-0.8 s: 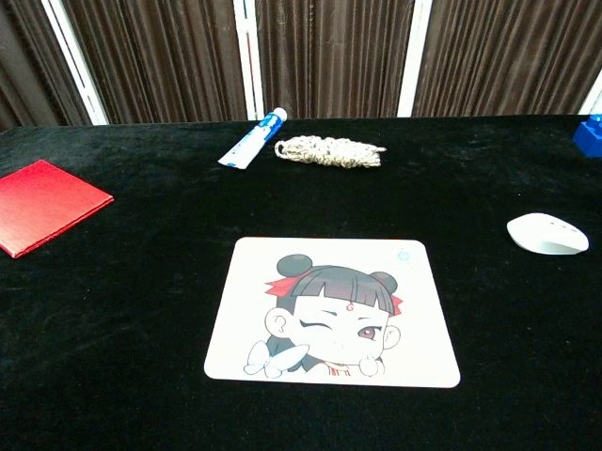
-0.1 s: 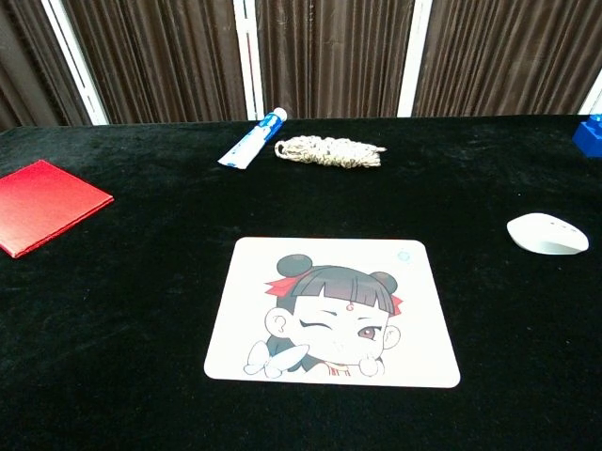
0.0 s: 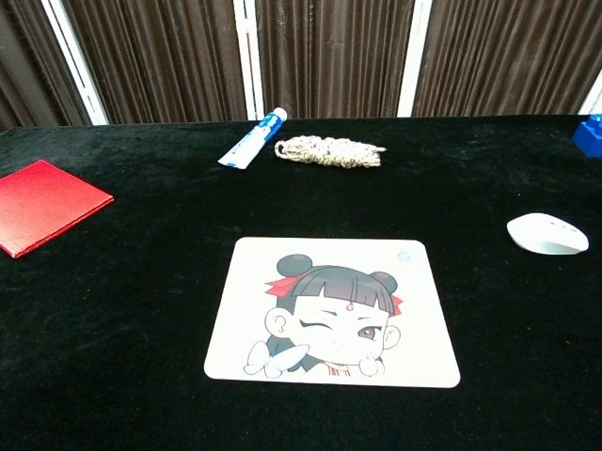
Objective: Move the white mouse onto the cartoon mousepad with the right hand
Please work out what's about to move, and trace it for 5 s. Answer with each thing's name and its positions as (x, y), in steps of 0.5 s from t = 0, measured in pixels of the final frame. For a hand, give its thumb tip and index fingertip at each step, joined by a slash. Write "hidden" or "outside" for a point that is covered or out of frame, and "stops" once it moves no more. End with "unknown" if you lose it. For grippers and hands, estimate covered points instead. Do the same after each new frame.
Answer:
white computer mouse: (547, 234) (547, 234) (547, 234) (547, 234) (547, 234) (533, 224) (471, 229) (378, 269) (325, 291) (313, 292) (319, 291)
right robot hand: outside (599, 269)/(567, 166) (579, 264)/(553, 180) (556, 252)/(534, 191) (552, 252)/(531, 204) (544, 247)/(519, 202) (482, 255)/(450, 211) (396, 290)/(354, 251) (348, 303)/(296, 274) (335, 301)/(281, 281) (345, 301)/(279, 279)

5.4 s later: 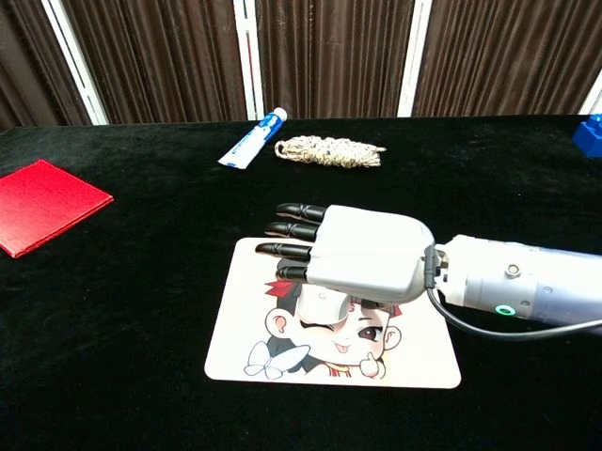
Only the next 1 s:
right robot hand: (356, 301)/(278, 276) (439, 257)/(350, 216) (564, 239)/(544, 133)

